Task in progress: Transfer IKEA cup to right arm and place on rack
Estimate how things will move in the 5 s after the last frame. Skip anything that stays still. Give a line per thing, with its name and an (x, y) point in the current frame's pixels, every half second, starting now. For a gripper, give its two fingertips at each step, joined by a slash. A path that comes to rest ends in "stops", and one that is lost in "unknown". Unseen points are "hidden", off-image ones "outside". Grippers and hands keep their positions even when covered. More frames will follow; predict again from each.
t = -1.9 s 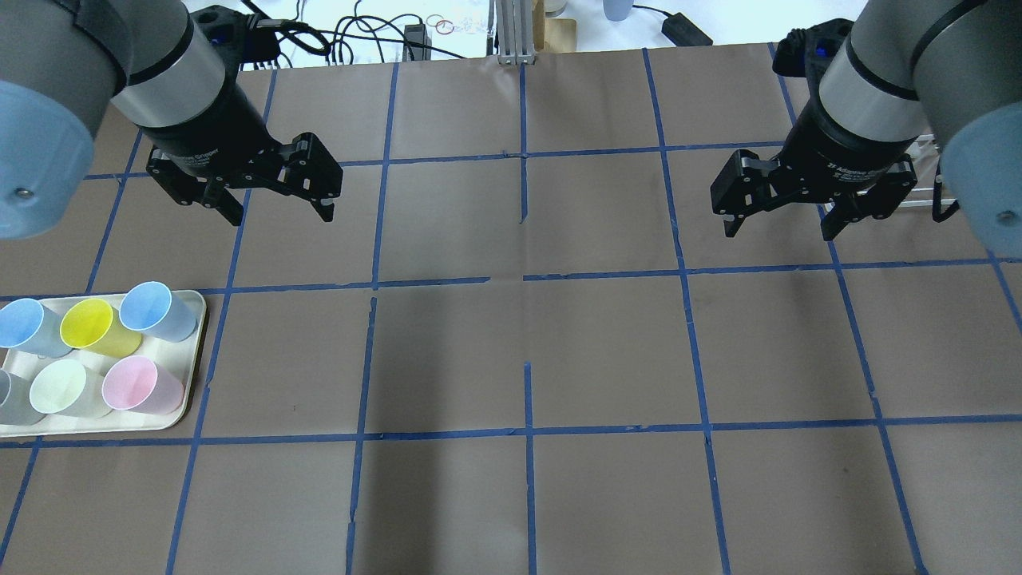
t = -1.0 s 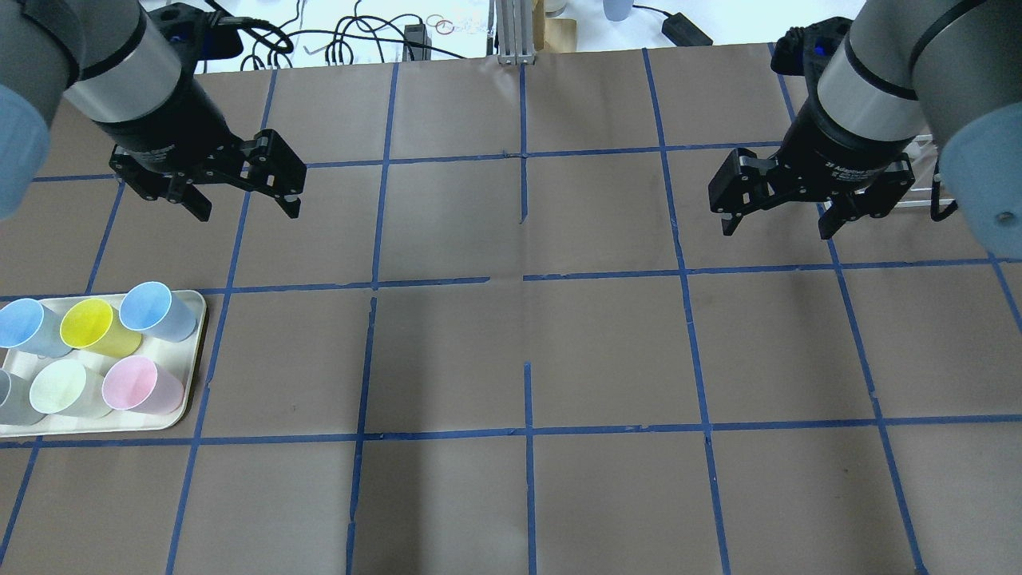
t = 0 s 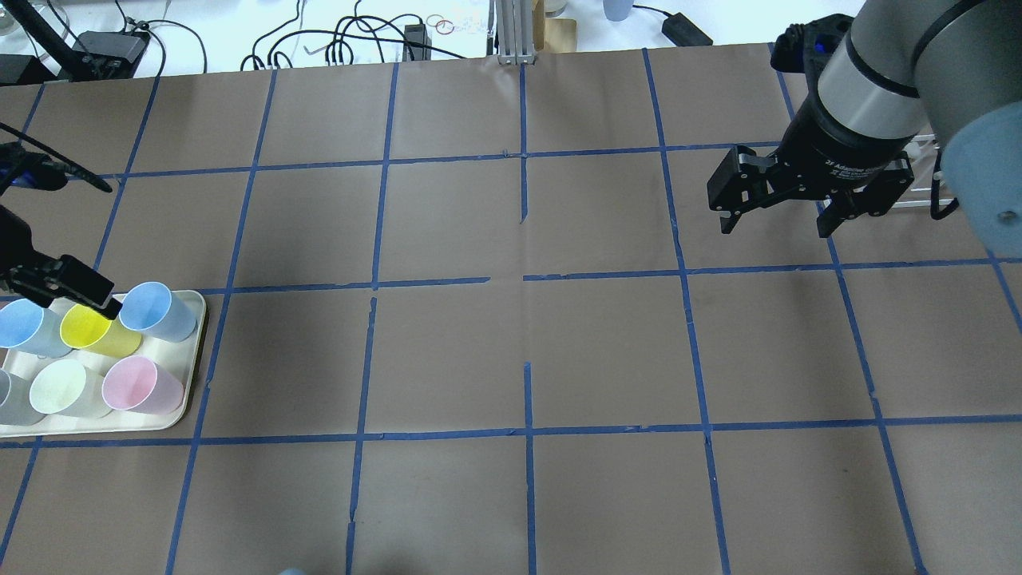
pink plastic cup: (144, 387) (144, 387) (144, 387) (144, 387) (144, 387) (144, 388) (152, 377) (172, 348) (192, 319) (273, 239) (350, 151)
robot's left gripper: (55, 300)/(117, 309) (82, 333)/(134, 354) (100, 338)/(140, 370) (104, 350)/(136, 378) (110, 361)/(137, 385) (120, 370)/(136, 384) (122, 377)/(123, 378) (114, 372)/(115, 372) (157, 323)/(158, 323) (262, 247)/(263, 246) (322, 176)/(322, 174)
robot's right gripper: (730, 225)/(818, 229) (730, 224)/(819, 228) (733, 224)/(821, 228) (733, 226)/(822, 231) (733, 227)/(822, 232) (732, 226)/(822, 231) (733, 229)/(824, 235) (736, 240)/(829, 246) (685, 223)/(770, 239) (573, 159)/(641, 207) (573, 28)/(598, 135)

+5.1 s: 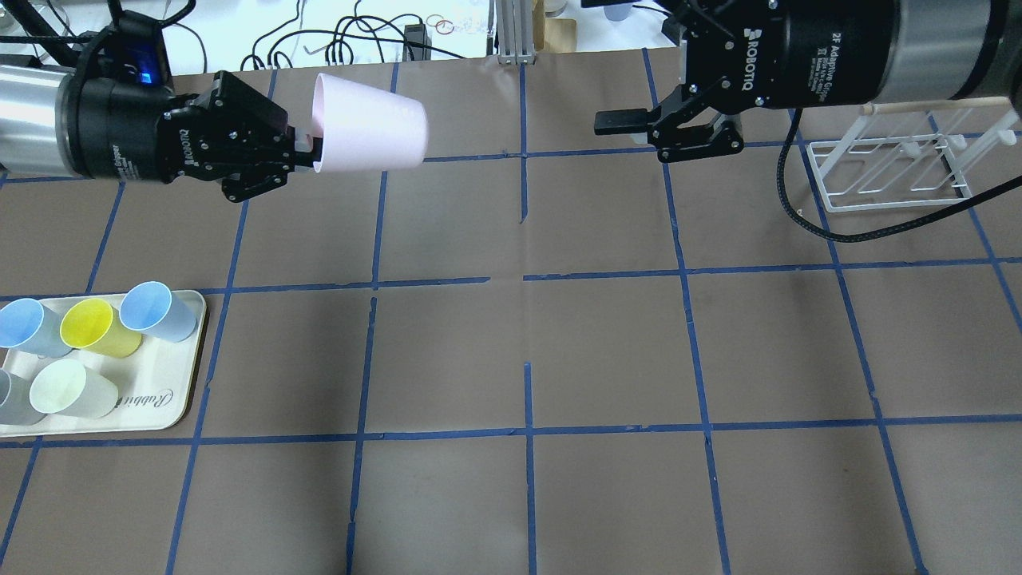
pink plastic cup: (369, 126) (449, 60) (487, 47) (516, 58) (517, 59) (517, 59) (517, 58) (524, 52) (561, 42) (661, 68) (748, 161)
robot's left gripper: (346, 155)/(346, 153) (426, 95)/(426, 92) (463, 91)/(463, 88) (488, 101)/(488, 99) (489, 103)/(489, 100) (488, 103)/(489, 100) (488, 102)/(488, 99) (487, 112)/(488, 89) (467, 142)/(471, 44) (434, 170)/(462, 90) (343, 230)/(401, 190)
robot's right gripper: (579, 4)/(592, 120) outside/(583, 94) outside/(581, 76) outside/(568, 74) outside/(555, 96) outside/(541, 113) (547, 2)/(534, 110) (542, 9)/(532, 98) outside/(571, 68) (674, 21)/(672, 96) (747, 127)/(785, 167)

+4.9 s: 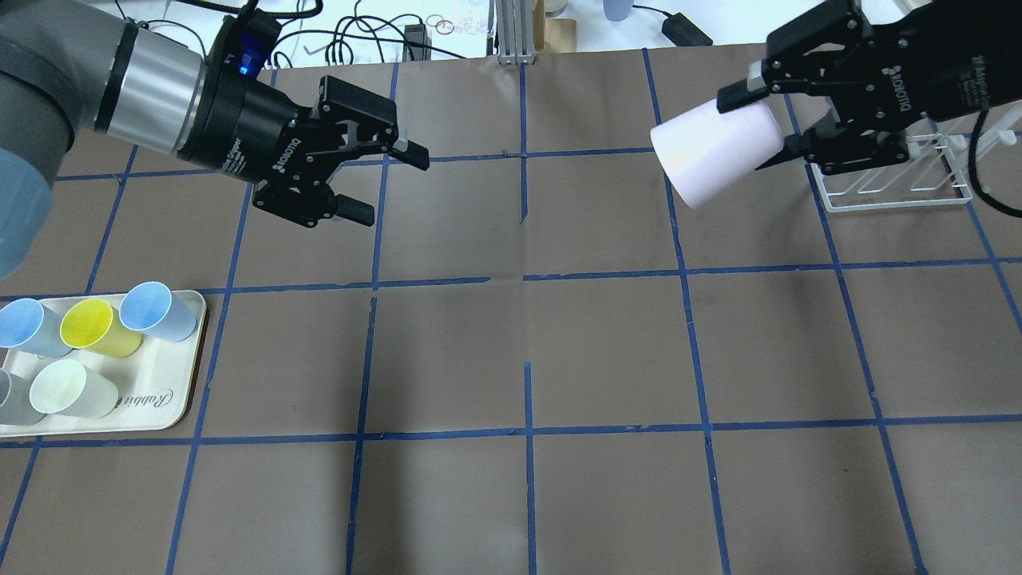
pink plastic cup: (715, 150) (832, 187) (874, 153) (904, 121) (926, 127) (930, 134) (924, 141) (919, 148) (915, 155) (908, 162) (905, 163)
robot's left gripper: (374, 215)/(424, 165) (276, 241)/(348, 223) (255, 214)/(333, 201) (248, 188)/(328, 178) stops
robot's right gripper: (720, 107)/(751, 156) (820, 159)/(873, 173) (885, 123)/(945, 120) (897, 98)/(952, 94) (930, 105)/(982, 102) (923, 111)/(972, 108) (915, 120)/(962, 118) (913, 126)/(960, 123) (908, 135)/(954, 133) (900, 144)/(945, 141) (897, 146)/(941, 144)

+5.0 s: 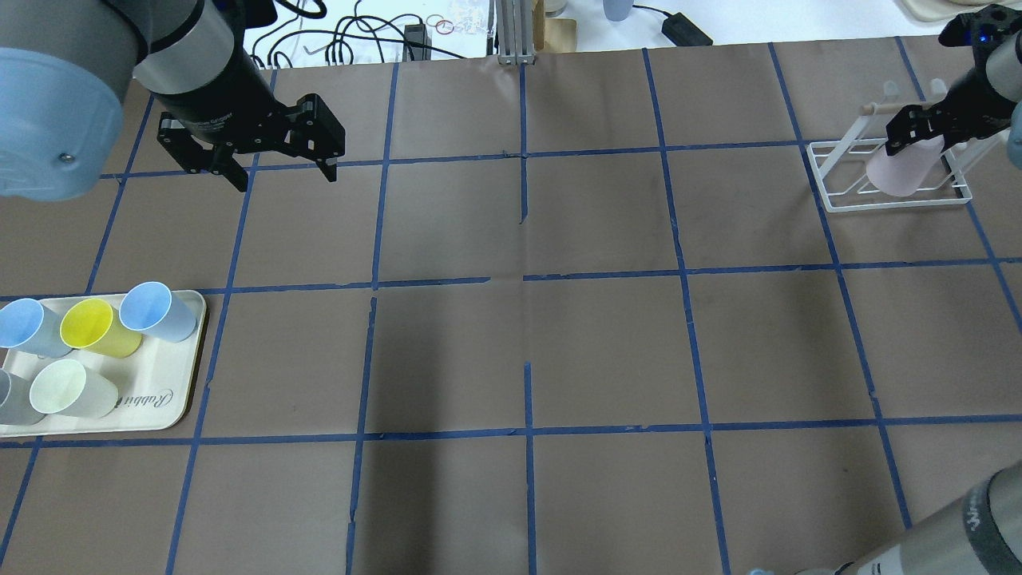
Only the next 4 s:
robot's right gripper: (897, 146)/(941, 144) (890, 146)/(949, 144) (903, 140)/(970, 138) (910, 148)/(987, 153) (867, 166)/(957, 176) (782, 197)/(877, 205) (729, 223)/(821, 228) stops

